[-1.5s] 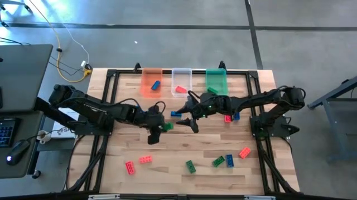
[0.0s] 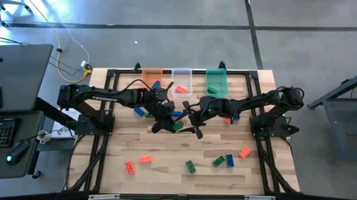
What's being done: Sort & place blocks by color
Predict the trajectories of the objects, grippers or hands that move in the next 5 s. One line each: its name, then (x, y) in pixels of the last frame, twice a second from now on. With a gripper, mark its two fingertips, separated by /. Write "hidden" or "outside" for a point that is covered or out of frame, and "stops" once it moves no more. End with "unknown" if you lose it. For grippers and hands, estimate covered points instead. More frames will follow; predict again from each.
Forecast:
green block: (177, 126) (178, 125) (178, 123) (180, 120) (186, 107) (192, 92) hidden hidden hidden hidden hidden
robot's left gripper: (176, 128)/(175, 131) (176, 126)/(175, 129) (178, 123)/(176, 128) (177, 117)/(176, 123) (175, 110)/(174, 117) (168, 103)/(170, 110) (164, 78)/(167, 85) (152, 47)/(159, 53) (153, 47)/(160, 53) (162, 66)/(167, 73) (160, 90)/(163, 98)
robot's right gripper: (178, 131)/(174, 122) (177, 128)/(176, 125) (177, 126)/(176, 123) (180, 123)/(179, 120) (187, 108)/(188, 105) (196, 88)/(197, 86) (208, 71)/(210, 69) (215, 63)/(216, 61) (217, 75)/(219, 73) (216, 81)/(218, 79) (216, 84)/(218, 82)

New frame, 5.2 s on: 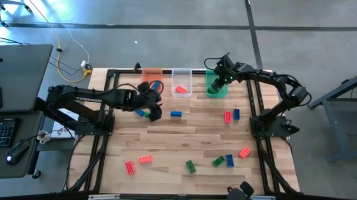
robot's left gripper: (159, 95)/(162, 103) (159, 99)/(162, 106) (159, 98)/(162, 106) (159, 98)/(162, 106) (160, 99)/(162, 107) (160, 99)/(162, 107) (160, 99)/(161, 107) (160, 99)/(161, 107) (160, 99)/(162, 107) (163, 97)/(165, 105) (166, 89)/(171, 94)
robot's right gripper: (216, 84)/(219, 80) (215, 88)/(219, 85) (222, 104)/(228, 102) (233, 108)/(240, 106) (237, 112)/(243, 109) (232, 114)/(239, 112) (234, 116)/(242, 114) (234, 115)/(242, 114) (236, 118)/(239, 117) (233, 110)/(237, 109) (213, 101)/(216, 99)

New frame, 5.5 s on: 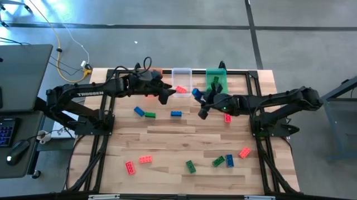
blue block: (197, 94) (189, 81) (178, 84) (177, 85) (176, 86) (174, 88) hidden hidden hidden hidden hidden
robot's left gripper: (172, 86)/(176, 91) (173, 84)/(176, 88) (173, 85)/(177, 89) (173, 85)/(177, 89) (172, 83)/(177, 87) (175, 85)/(176, 86) (168, 85)/(170, 87) (157, 85)/(158, 86) (149, 79)/(150, 80) (151, 77)/(153, 79) (153, 77)/(156, 80)
robot's right gripper: (195, 97)/(198, 94) (188, 84)/(190, 81) (179, 87)/(181, 84) (179, 89)/(181, 85) (174, 91)/(176, 88) (175, 91)/(177, 87) (177, 100)/(182, 92) (183, 116)/(187, 107) (184, 126)/(187, 118) (184, 127)/(188, 119) (191, 135)/(196, 127)

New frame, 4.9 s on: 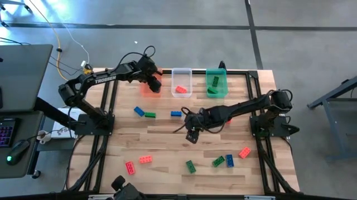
green block: (219, 161) hidden hidden hidden hidden hidden hidden hidden (203, 102) (211, 82) hidden
robot's left gripper: (153, 77)/(156, 80) (153, 77)/(156, 80) (155, 78)/(159, 83) (161, 88)/(164, 93) (163, 92)/(165, 98) (160, 91)/(162, 98) (156, 86)/(159, 93) (155, 84)/(159, 91) (155, 85)/(158, 92) (153, 86)/(157, 93) (148, 90)/(152, 96)
robot's right gripper: (189, 132)/(193, 124) (205, 149)/(209, 141) (216, 161)/(215, 151) (222, 165)/(217, 155) (220, 167)/(216, 157) (220, 166)/(216, 159) (217, 161)/(216, 157) (203, 134)/(203, 130) (203, 101)/(204, 97) (210, 83)/(212, 80) (211, 80)/(213, 77)

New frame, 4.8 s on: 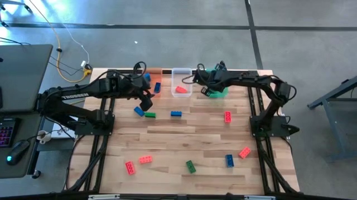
robot's left gripper: (151, 88)/(154, 95) (146, 94)/(149, 100) (147, 109)/(149, 116) (146, 120)/(147, 127) (141, 130)/(144, 138) (145, 142)/(146, 151) (146, 150)/(147, 159) (145, 153)/(146, 163) (145, 155)/(146, 163) (147, 154)/(148, 158) (158, 137)/(158, 141)
robot's right gripper: (211, 79)/(213, 76) (212, 80)/(214, 78) (211, 81)/(214, 79) (213, 79)/(218, 76) (213, 82)/(217, 78) (212, 82)/(217, 78) (212, 83)/(217, 80) (212, 84)/(217, 80) (211, 86)/(216, 82) (211, 82)/(215, 78) (210, 95)/(214, 91)

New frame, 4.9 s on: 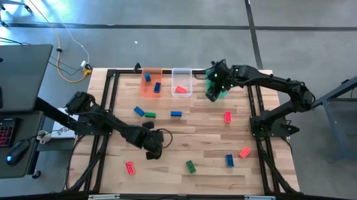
red block: hidden hidden (178, 106) (180, 83) (180, 76) (183, 78) (184, 84) stops
robot's left gripper: (157, 139)/(157, 143) (169, 125)/(169, 129) (179, 104)/(180, 108) (180, 83)/(182, 86) (179, 76)/(181, 79) (181, 79)/(184, 82) (180, 81)/(183, 86) (181, 81)/(184, 87) (181, 88)/(184, 96) (183, 97)/(185, 105) (184, 97)/(185, 106)
robot's right gripper: (210, 91)/(214, 86) (212, 105)/(217, 100) (213, 111)/(218, 106) (212, 114)/(217, 109) (210, 114)/(214, 109) (209, 114)/(214, 109) (209, 114)/(214, 109) (211, 126)/(216, 121) (220, 136)/(226, 133) (228, 150)/(235, 147) (227, 161)/(234, 158)

